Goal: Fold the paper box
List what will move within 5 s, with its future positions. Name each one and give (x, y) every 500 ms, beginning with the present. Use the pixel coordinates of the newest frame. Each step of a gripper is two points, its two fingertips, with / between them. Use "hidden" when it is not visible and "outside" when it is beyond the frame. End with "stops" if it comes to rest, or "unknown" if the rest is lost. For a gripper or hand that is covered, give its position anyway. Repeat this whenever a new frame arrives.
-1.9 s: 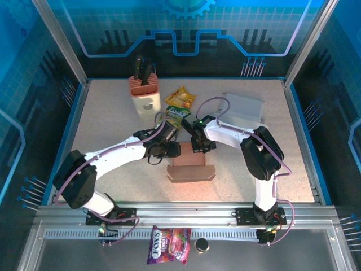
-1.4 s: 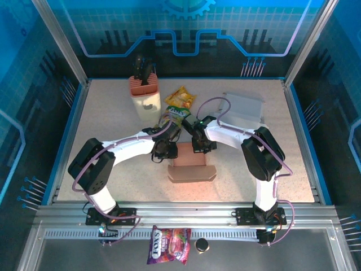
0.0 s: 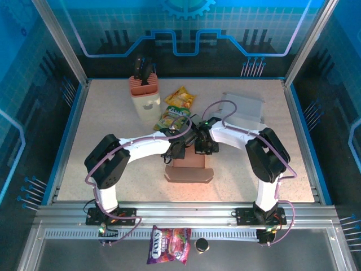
pink paper box: (189, 165) (188, 164) (187, 162) (188, 158) (189, 155) (186, 159) (188, 160) (188, 160) (189, 160) (191, 154) (196, 154)
robot's left gripper: (173, 153)/(173, 154) (173, 154)/(173, 154) (172, 147)/(185, 148) (153, 130)/(166, 125) (146, 153)/(153, 149) (163, 159)/(169, 155) (165, 158)/(170, 154) (165, 157)/(170, 153) (166, 157)/(172, 153) (159, 150)/(167, 145) (157, 156)/(166, 153)
robot's right gripper: (205, 153)/(206, 153) (205, 154)/(206, 154) (206, 155)/(207, 155) (207, 158)/(207, 159) (209, 169)/(209, 170) (200, 171)/(202, 176) (195, 150)/(203, 159) (173, 148)/(183, 148) (172, 152)/(178, 151) (180, 144)/(180, 144) (192, 131)/(193, 131)

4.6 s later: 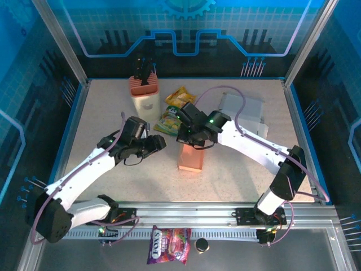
pink paper box: (191, 152) (198, 154) (199, 153) (198, 149) (198, 149) (199, 149) (193, 147) (186, 148) (184, 147) (183, 146) (182, 145)
robot's left gripper: (156, 150)/(165, 145) (159, 158)/(169, 156) (163, 161)/(173, 161) (167, 161)/(176, 161) (172, 158)/(178, 159) (178, 155)/(178, 155) (167, 149)/(167, 149) (161, 147)/(161, 147) (162, 144)/(162, 144) (162, 142)/(162, 142) (162, 139)/(162, 139)
robot's right gripper: (184, 140)/(184, 140) (194, 134)/(194, 134) (193, 131)/(200, 138) (220, 130)/(229, 133) (222, 141)/(230, 144) (221, 141)/(228, 143) (218, 136)/(226, 136) (205, 138)/(213, 133) (199, 131)/(205, 127) (203, 138)/(208, 135) (203, 136)/(203, 136)

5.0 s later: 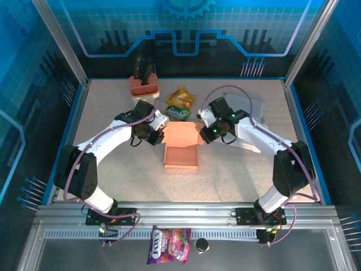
pink paper box: (182, 145) (186, 139) (185, 141) (186, 146) (186, 150) (186, 152) stops
robot's left gripper: (162, 139)/(162, 139) (167, 135)/(167, 135) (168, 138)/(168, 138) (172, 141)/(172, 141) (171, 147)/(175, 148) (163, 155)/(172, 155) (147, 132)/(158, 128) (158, 138)/(166, 132) (164, 144)/(173, 137) (168, 146)/(175, 139) (169, 146)/(174, 141)
robot's right gripper: (203, 136)/(203, 136) (203, 128)/(203, 128) (200, 133)/(200, 133) (204, 139)/(204, 139) (204, 143)/(205, 143) (204, 143)/(204, 143) (204, 143)/(204, 143) stops

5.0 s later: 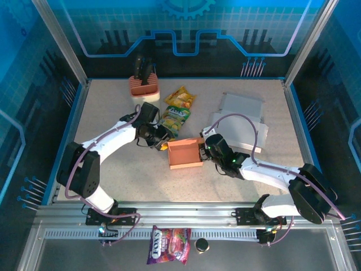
pink paper box: (184, 153) (184, 155) (186, 158) stops
robot's left gripper: (169, 146)/(174, 141) (168, 149)/(172, 145) (168, 151)/(172, 148) (169, 151)/(172, 148) (169, 151)/(173, 148) (168, 154)/(172, 151) (166, 157)/(171, 154) stops
robot's right gripper: (201, 144)/(201, 144) (197, 151)/(201, 149) (195, 154)/(208, 152) (204, 145)/(217, 147) (201, 147)/(212, 152) (199, 152)/(210, 155) (199, 155)/(210, 158) (200, 160)/(211, 162) (201, 162)/(209, 163) (199, 155)/(209, 156) (199, 156)/(205, 157)

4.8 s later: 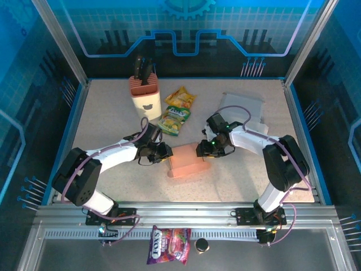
pink paper box: (187, 160) (187, 160) (188, 160) (188, 160) (188, 159) (188, 157) (188, 156) (190, 157) (192, 159) (196, 161) (198, 161)
robot's left gripper: (168, 157)/(171, 156) (166, 158)/(172, 155) (168, 159)/(172, 157) (170, 159)/(172, 158) (171, 158)/(172, 158) (171, 157)/(171, 157) (171, 156)/(171, 156) (170, 151)/(175, 151) (178, 157)/(184, 171) (180, 160)/(184, 177) (184, 161)/(186, 175)
robot's right gripper: (199, 156)/(207, 156) (199, 156)/(205, 157) (199, 153)/(208, 154) (197, 154)/(207, 156) (196, 154)/(206, 157) (194, 154)/(204, 157) (190, 149)/(196, 153) (192, 150)/(196, 154) (198, 152)/(201, 159) (201, 158)/(203, 167) (202, 159)/(204, 169)

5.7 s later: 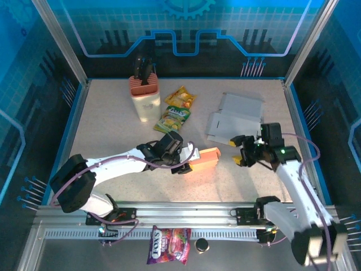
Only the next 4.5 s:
robot's right gripper: (230, 144)/(233, 156) (211, 159)/(218, 168) (207, 158)/(211, 165) (205, 158)/(208, 163) (221, 145)/(227, 149) (217, 152)/(223, 151) (214, 155)/(220, 153) (214, 155)/(218, 153) (215, 153)/(215, 153) (216, 152)/(216, 152)

